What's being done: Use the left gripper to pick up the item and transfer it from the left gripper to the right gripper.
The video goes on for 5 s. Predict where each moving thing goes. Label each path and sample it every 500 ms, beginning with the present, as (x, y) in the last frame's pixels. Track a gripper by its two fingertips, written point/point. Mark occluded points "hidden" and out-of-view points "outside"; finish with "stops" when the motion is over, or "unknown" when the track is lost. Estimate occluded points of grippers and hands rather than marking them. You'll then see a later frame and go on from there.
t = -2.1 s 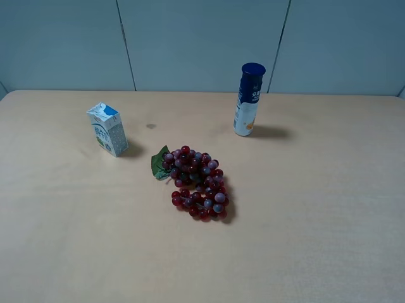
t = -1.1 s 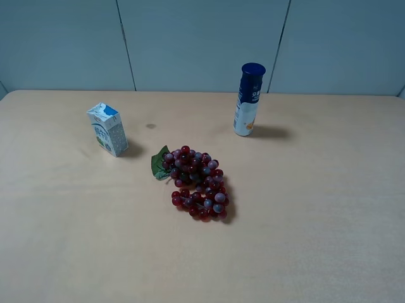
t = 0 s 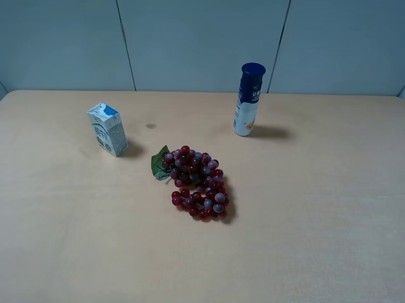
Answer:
blue and white milk carton: (108, 129) (108, 129) (108, 129) (108, 129) (108, 129) (108, 129) (108, 129) (108, 129) (108, 129) (108, 129) (110, 121)
left gripper: outside outside outside (56, 104)/(0, 85) (74, 112)/(22, 95) (103, 116)/(61, 101) (120, 124)/(85, 108) (123, 131)/(90, 116) (121, 134)/(90, 119) (116, 133)/(95, 121) (117, 122)/(100, 114)

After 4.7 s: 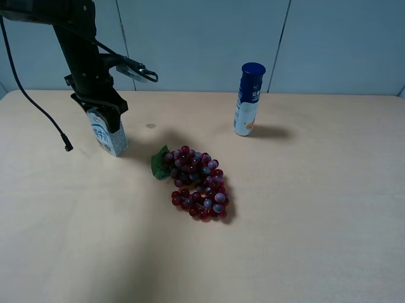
blue and white milk carton: (108, 129) (112, 117) (117, 104) (126, 95) (156, 97) (185, 100) (229, 132) (248, 121) (247, 121) (245, 122) (244, 123)
left gripper: (114, 131)/(97, 122) (118, 117)/(101, 109) (122, 102)/(104, 96) (131, 90)/(112, 87) (158, 87)/(138, 93) (186, 85)/(165, 100) (230, 115)/(206, 133) (249, 102)/(225, 124) (248, 102)/(223, 126) (247, 103)/(222, 127) (245, 105)/(220, 129)

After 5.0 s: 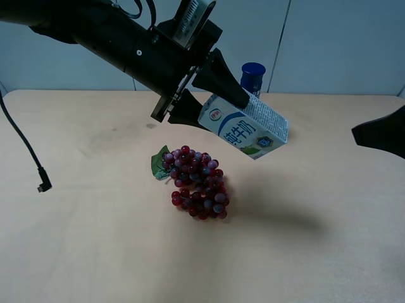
left gripper: (245, 105)/(220, 129) (245, 105)/(220, 129) (245, 105)/(220, 129) (245, 105)/(220, 129) (245, 105)/(220, 129) (245, 105)/(220, 130) (245, 105)/(220, 130) (245, 105)/(220, 130) (255, 93)/(215, 133) (219, 77)/(169, 124) (141, 57)/(86, 103)
right gripper: (354, 136)/(404, 95) (303, 140)/(343, 96) (252, 145)/(281, 98) (235, 152)/(263, 102) (228, 161)/(258, 106) (225, 164)/(254, 111) (226, 157)/(249, 117) (228, 151)/(245, 122) stops

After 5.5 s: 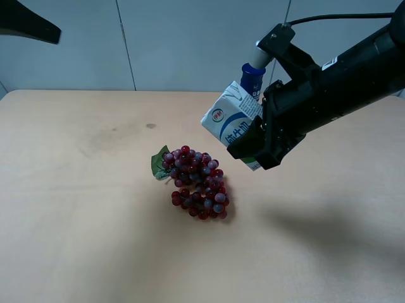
blue and white milk carton: (241, 126) (241, 126) (241, 126) (241, 126) (240, 125) (249, 124) (261, 124) (273, 124) (320, 122) (328, 140) (326, 155)
right gripper: (230, 152)/(246, 124) (230, 152)/(246, 124) (229, 152)/(246, 124) (229, 151)/(245, 124) (228, 151)/(244, 123) (236, 149)/(252, 123) (247, 148)/(261, 122) (258, 146)/(271, 121) (297, 138)/(310, 116) (308, 155)/(319, 135) (310, 170)/(319, 149)

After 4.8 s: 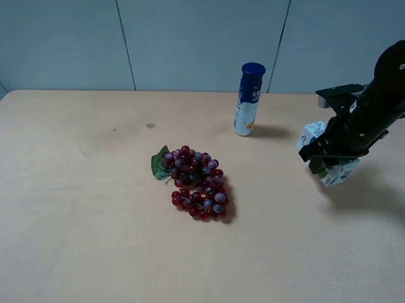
blue and white milk carton: (328, 153) (323, 156) (318, 159) (315, 164) (313, 169) stops
right gripper: (312, 169)/(321, 148) (308, 171)/(317, 151) (304, 174)/(313, 153) (300, 174)/(321, 154) (300, 171)/(331, 152) (334, 151)/(360, 138) (387, 154)/(404, 140) outside outside outside outside

